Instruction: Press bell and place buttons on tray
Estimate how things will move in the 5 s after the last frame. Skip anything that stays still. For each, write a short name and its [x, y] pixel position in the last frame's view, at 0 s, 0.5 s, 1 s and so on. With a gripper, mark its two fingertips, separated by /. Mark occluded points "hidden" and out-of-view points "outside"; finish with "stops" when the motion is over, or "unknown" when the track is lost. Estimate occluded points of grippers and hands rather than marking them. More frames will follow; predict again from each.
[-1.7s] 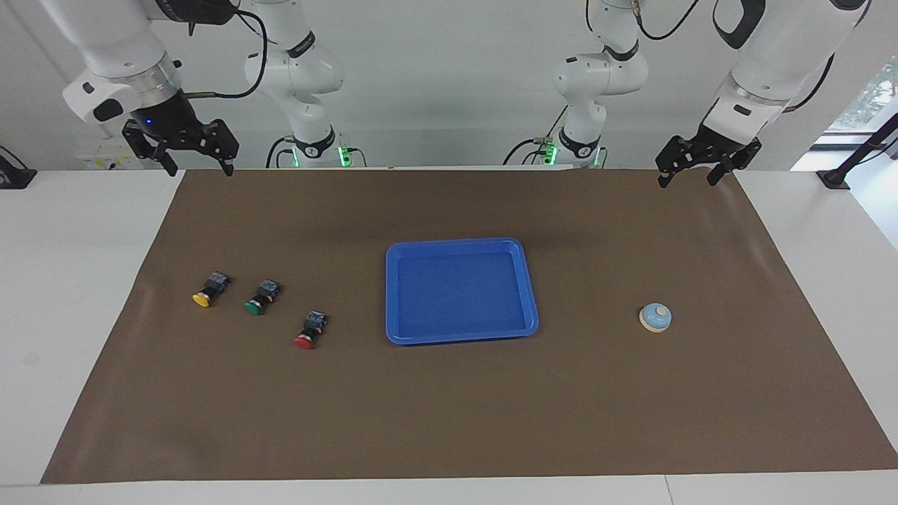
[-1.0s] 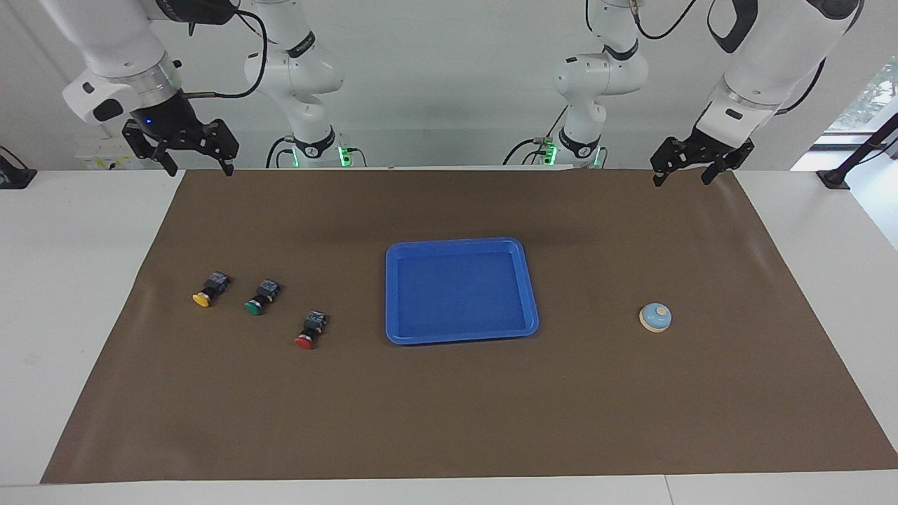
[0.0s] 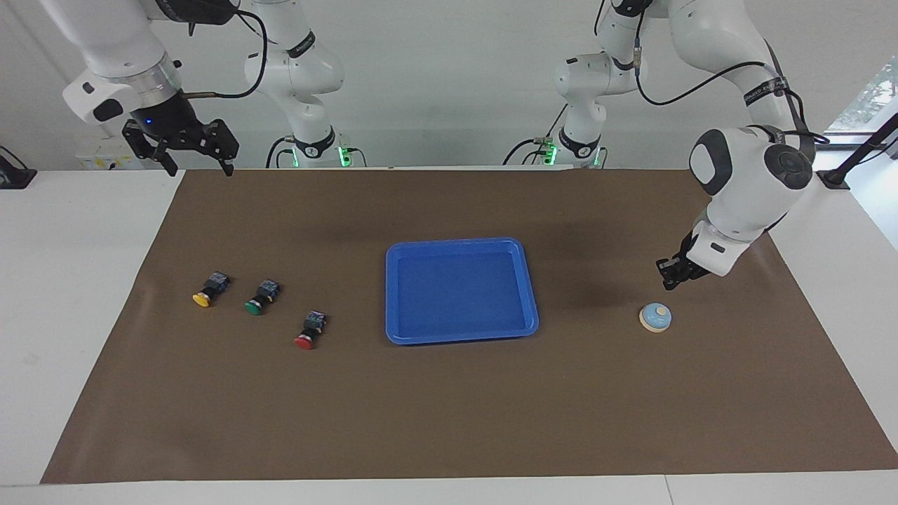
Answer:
robot's left gripper: [671, 285]/[671, 285] [670, 295]/[670, 295] [667, 303]/[667, 303] [667, 305]/[668, 305] [668, 306]/[668, 306] [662, 308]/[662, 308] [662, 308]/[662, 308] [689, 248]/[705, 245] [691, 189]/[734, 184] [691, 176]/[735, 171] [689, 178]/[733, 173]
robot's right gripper: [175, 171]/[228, 171] [175, 171]/[228, 171] [175, 171]/[228, 171] [175, 171]/[228, 171] [175, 171]/[228, 171] [175, 171]/[228, 171] [175, 171]/[228, 171] [175, 171]/[228, 171] [169, 170]/[222, 171] [171, 171]/[223, 172] [216, 219]/[266, 218]

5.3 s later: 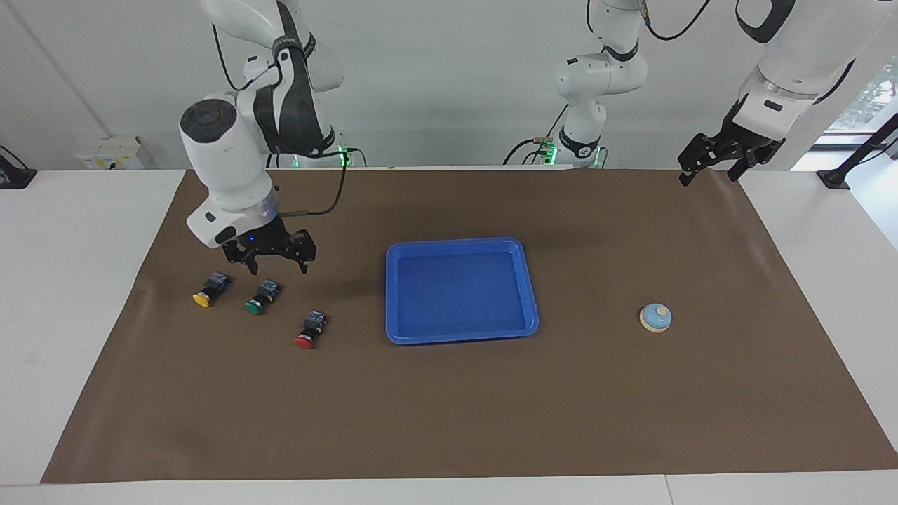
red push button: [310, 330] [310, 330] [310, 330] [309, 330] [314, 324] [388, 291] [420, 282] stops
robot's right gripper: [258, 274]/[304, 273] [281, 321]/[323, 323] [291, 328]/[330, 331] [300, 329]/[325, 331] [309, 324]/[327, 325] [382, 291]/[400, 289] [413, 286]/[429, 283] [414, 284]/[431, 281] [399, 278]/[436, 274] [317, 266]/[359, 270] [252, 274]/[292, 281]

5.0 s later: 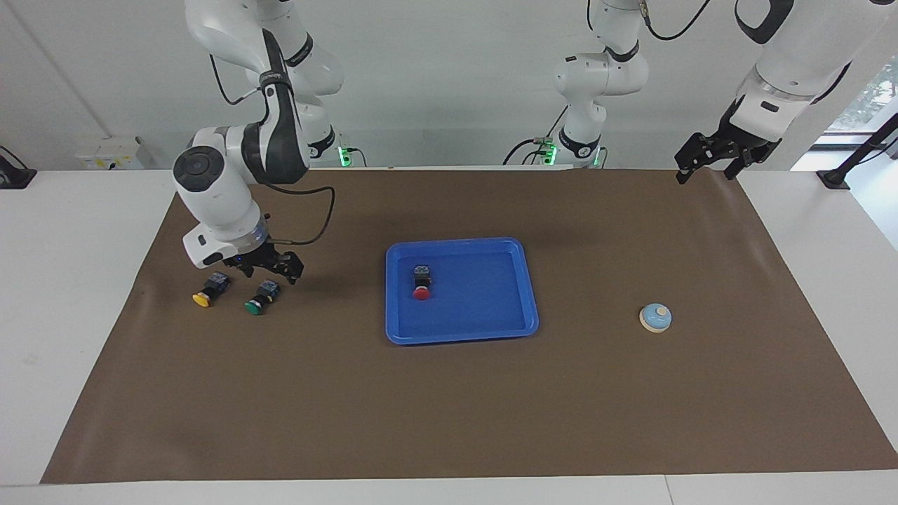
green push button: [262, 296] [262, 296] [262, 296] [263, 296] [265, 295] [300, 286] [387, 275] [443, 276] [455, 279] stops
robot's right gripper: [252, 274]/[292, 281] [242, 283]/[278, 291] [249, 293]/[284, 300] [257, 299]/[278, 304] [260, 296]/[275, 299] [299, 287]/[316, 290] [382, 278]/[400, 278] [443, 278]/[459, 279] [449, 285]/[464, 285] [440, 280]/[470, 280] [407, 265]/[446, 269]

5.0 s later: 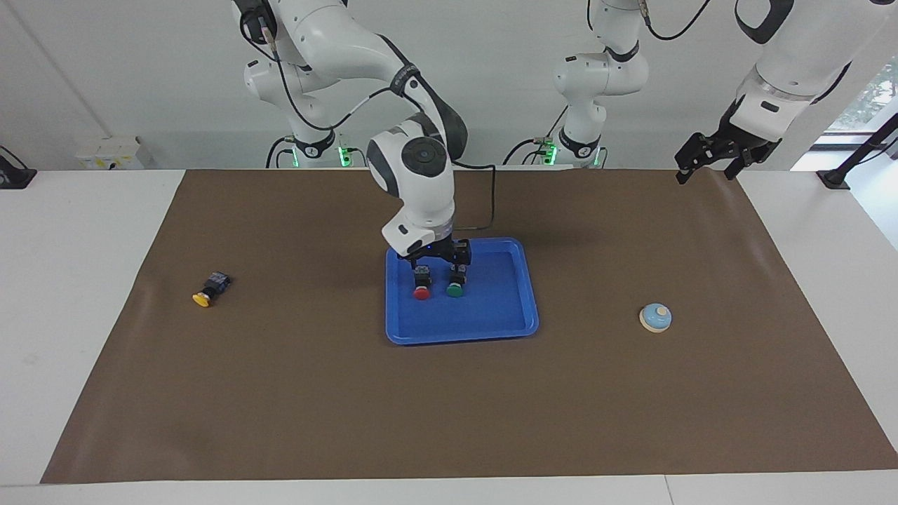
yellow push button: [210, 289] [210, 289] [210, 289] [210, 289] [210, 289] [210, 289] [211, 289] [245, 285] [320, 275] [448, 255] [490, 269]
robot's right gripper: [407, 264]/[446, 269] [301, 252]/[343, 262] [220, 260]/[260, 273] [188, 266]/[224, 277] [193, 276]/[227, 287] [197, 283]/[228, 293] [207, 286]/[222, 291] [241, 280]/[257, 285] [348, 264]/[366, 268] [449, 251]/[468, 253] [481, 269]/[498, 269]

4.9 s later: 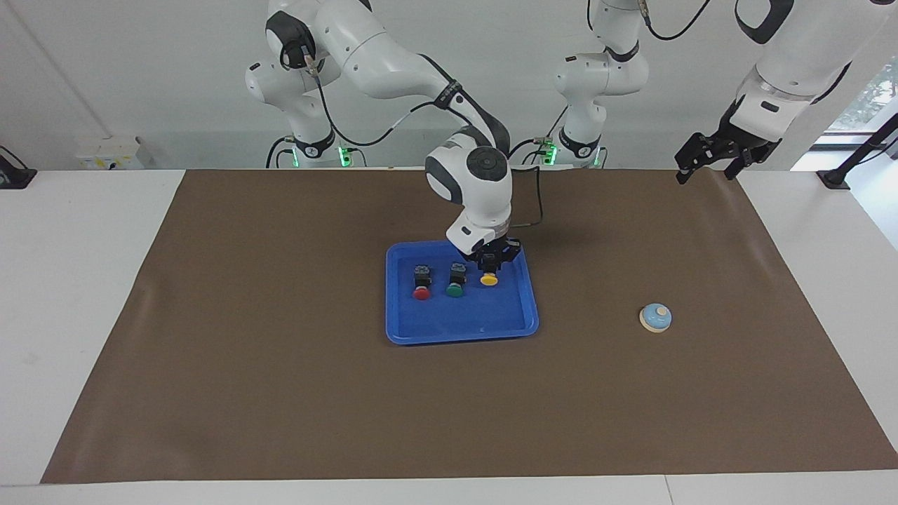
robot's left gripper: [685, 178]/[729, 173] [685, 178]/[729, 173] [685, 178]/[729, 173] [685, 178]/[729, 173] [685, 178]/[729, 173] [685, 178]/[729, 173] [685, 178]/[729, 173] [685, 178]/[729, 173] [685, 178]/[729, 173] [687, 195]/[715, 192] [687, 267]/[688, 266]
robot's right gripper: [481, 268]/[498, 268] [483, 274]/[500, 274] [483, 277]/[500, 276] [469, 269]/[505, 270] [423, 238]/[464, 244] [334, 211]/[380, 217] [244, 196]/[293, 198] [192, 178]/[243, 176] [177, 154]/[231, 152] [171, 164]/[223, 162] [169, 168]/[223, 166]

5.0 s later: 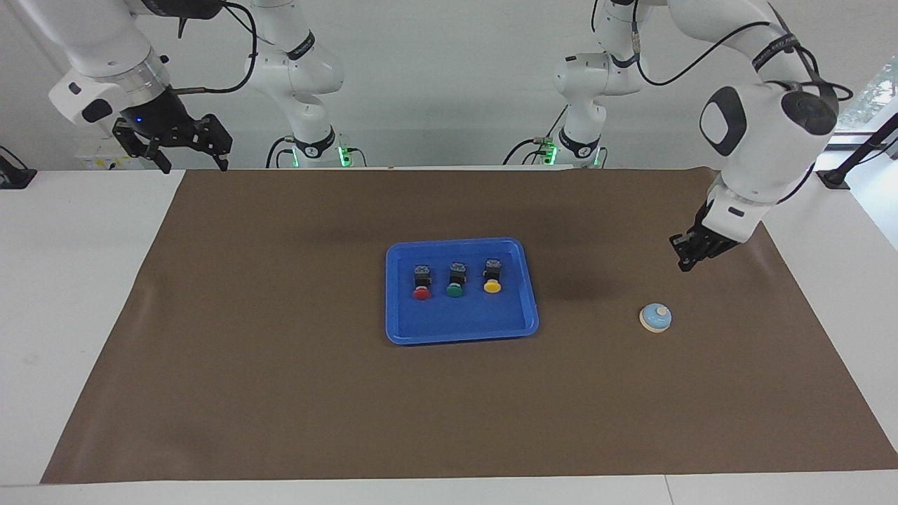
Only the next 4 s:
robot's left gripper: [687, 267]/[688, 267] [693, 304]/[693, 304] [685, 305]/[686, 305] [679, 307]/[679, 307] [672, 309]/[672, 309] [664, 313]/[664, 313] [682, 281]/[688, 280] [687, 196]/[728, 192] [681, 196]/[725, 192]

